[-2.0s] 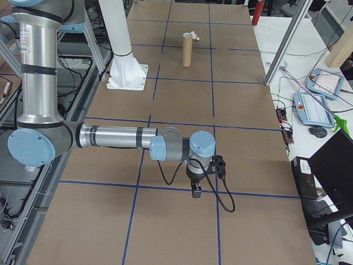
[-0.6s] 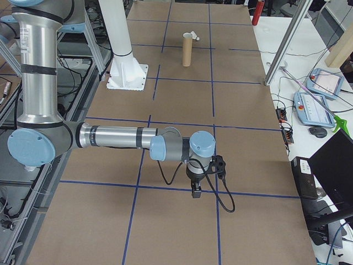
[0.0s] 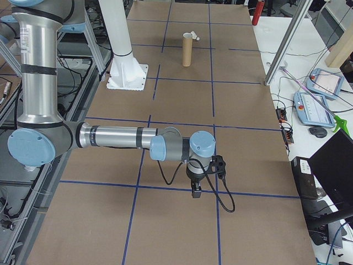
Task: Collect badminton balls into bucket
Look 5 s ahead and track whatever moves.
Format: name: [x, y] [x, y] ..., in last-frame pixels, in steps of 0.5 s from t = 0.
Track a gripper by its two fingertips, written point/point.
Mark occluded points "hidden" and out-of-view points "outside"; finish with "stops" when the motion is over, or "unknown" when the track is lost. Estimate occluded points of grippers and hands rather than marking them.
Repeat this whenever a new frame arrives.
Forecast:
white badminton shuttlecock: [195, 36] [195, 36] [195, 36] [195, 36] [195, 36] [194, 36] [194, 36] [191, 32] [187, 26] [186, 20] [190, 12]
left gripper: outside outside outside [189, 30]/[196, 27] [189, 33]/[196, 30] [190, 32]/[194, 30] [191, 32]/[193, 31] [189, 27]/[190, 27] [185, 22]/[187, 22] [185, 16]/[187, 16] [189, 8]/[190, 8]

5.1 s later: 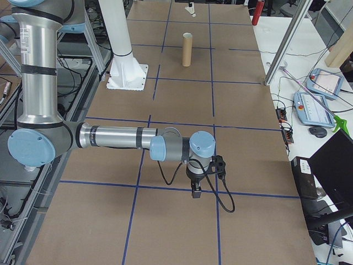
white badminton shuttlecock: [191, 10] [190, 15] [189, 20] [188, 25] [186, 27] [187, 32] [188, 36] stops
left gripper: [190, 6]/[191, 6] [189, 12]/[191, 11] [189, 17]/[191, 17] [188, 22]/[190, 22] [186, 25]/[188, 24] [187, 28]/[189, 26] [190, 28]/[192, 25] [198, 20]/[200, 19] [208, 12]/[208, 10] outside outside

